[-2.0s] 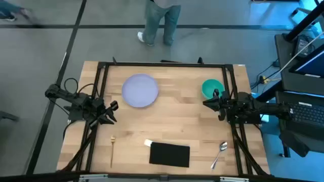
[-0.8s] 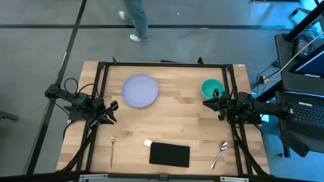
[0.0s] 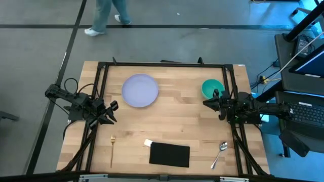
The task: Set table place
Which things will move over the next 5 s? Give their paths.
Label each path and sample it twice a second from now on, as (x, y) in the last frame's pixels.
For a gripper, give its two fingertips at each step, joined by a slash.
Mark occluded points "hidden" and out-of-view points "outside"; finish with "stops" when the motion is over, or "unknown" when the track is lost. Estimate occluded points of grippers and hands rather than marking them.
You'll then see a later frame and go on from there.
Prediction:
lavender plate: (140, 90) (140, 90) (140, 90) (140, 90) (140, 90) (140, 90) (140, 90) (140, 90) (140, 90) (154, 96) (160, 104)
robot's left gripper: (116, 122)/(114, 124) (121, 92)/(121, 94) (116, 87)/(115, 88) (136, 100)/(135, 102) (150, 105)/(152, 108) (155, 100)/(157, 103) (152, 99)/(155, 102) (152, 100)/(154, 103) (150, 101)/(152, 103) (158, 106)/(158, 107) (166, 124)/(166, 124)
robot's right gripper: (203, 103)/(203, 102) (209, 87)/(208, 86) (223, 76)/(222, 76) (210, 74)/(209, 74) (201, 77)/(200, 76) (181, 89)/(181, 88) (176, 89)/(176, 88) (176, 89)/(176, 88) (176, 89)/(176, 88) (176, 85)/(176, 84) (177, 86)/(177, 85)

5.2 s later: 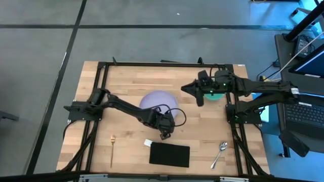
lavender plate: (159, 107) (161, 112) (163, 116) stops
green bowl: (213, 89) (213, 89) (213, 89) (213, 89) (213, 89) (213, 89) (213, 89) (205, 93) (191, 100) (176, 106) (169, 113)
robot's left gripper: (165, 124)/(166, 124) (172, 129)/(174, 133) (178, 131)/(181, 135) (182, 120)/(185, 124) (183, 116)/(186, 120) (184, 114)/(186, 117) (186, 113)/(188, 116) (183, 101)/(184, 105) (167, 79)/(169, 83) (163, 73)/(165, 77) (163, 73)/(165, 76)
robot's right gripper: (181, 90)/(181, 88) (193, 98)/(193, 97) (204, 103)/(205, 101) (213, 106)/(215, 102) (208, 99)/(212, 95) (206, 100)/(210, 96) (205, 100)/(208, 96) (206, 99)/(206, 99) (195, 102)/(195, 102) (175, 119)/(175, 119) (169, 127)/(169, 127)

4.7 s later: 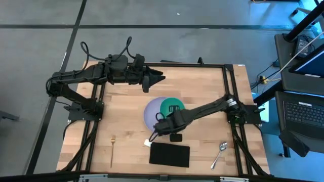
green bowl: (172, 110) (167, 115) (166, 115) stops
robot's left gripper: (163, 73)/(165, 77) (163, 72)/(165, 76) (163, 72)/(165, 76) (163, 72)/(165, 76) (160, 81)/(162, 85) (128, 123)/(133, 125) (114, 154)/(120, 156) (110, 150)/(116, 152) (110, 147)/(116, 148) (116, 148)/(116, 148) (121, 127)/(121, 127)
robot's right gripper: (173, 124)/(173, 123) (167, 128)/(167, 127) (166, 128)/(166, 127) (165, 130)/(165, 128) (169, 129)/(169, 125) (175, 126)/(175, 122) (173, 122)/(174, 118) (172, 123)/(174, 119) (172, 125)/(174, 121) (172, 126)/(173, 122) (170, 127)/(171, 123)

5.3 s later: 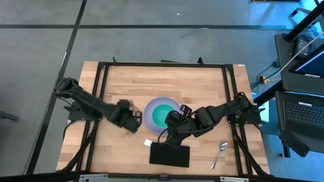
robot's left gripper: (130, 114)/(130, 114) (137, 110)/(138, 110) (137, 113)/(137, 113) (137, 115)/(138, 115) (136, 112)/(140, 112) (138, 103)/(141, 104) (137, 101)/(139, 101) (137, 103)/(139, 104) stops
robot's right gripper: (169, 128)/(171, 124) (172, 133)/(173, 129) (172, 133)/(174, 129) (172, 133)/(174, 129) (180, 134)/(182, 130) (197, 144)/(201, 141) (215, 158)/(219, 156) (219, 159)/(223, 158) (217, 157)/(221, 157) (215, 157)/(219, 156) (211, 163)/(214, 161)

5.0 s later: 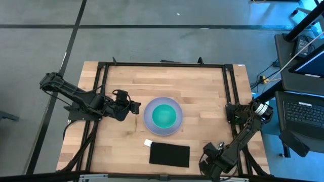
robot's right gripper: (211, 163)/(214, 161) (215, 158)/(219, 158) (214, 151)/(218, 151) (212, 155)/(216, 155) (209, 155)/(213, 156) (215, 154)/(219, 155) (216, 154)/(219, 155) (215, 156)/(219, 157) (214, 155)/(218, 156) (215, 155)/(216, 155) (217, 152)/(217, 152)

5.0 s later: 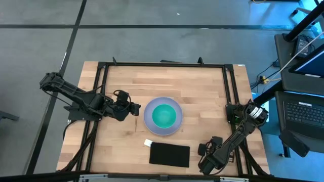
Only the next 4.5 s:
silver spoon: hidden hidden hidden hidden (196, 116) (183, 112) (176, 114) (172, 116) stops
robot's right gripper: (217, 152)/(217, 152) (220, 144)/(220, 144) (216, 132)/(216, 132) (207, 126)/(207, 126) (195, 114)/(195, 114) (184, 111)/(184, 111) (177, 117)/(177, 117) (172, 118)/(172, 118) (171, 120)/(171, 120) (169, 118)/(169, 118)

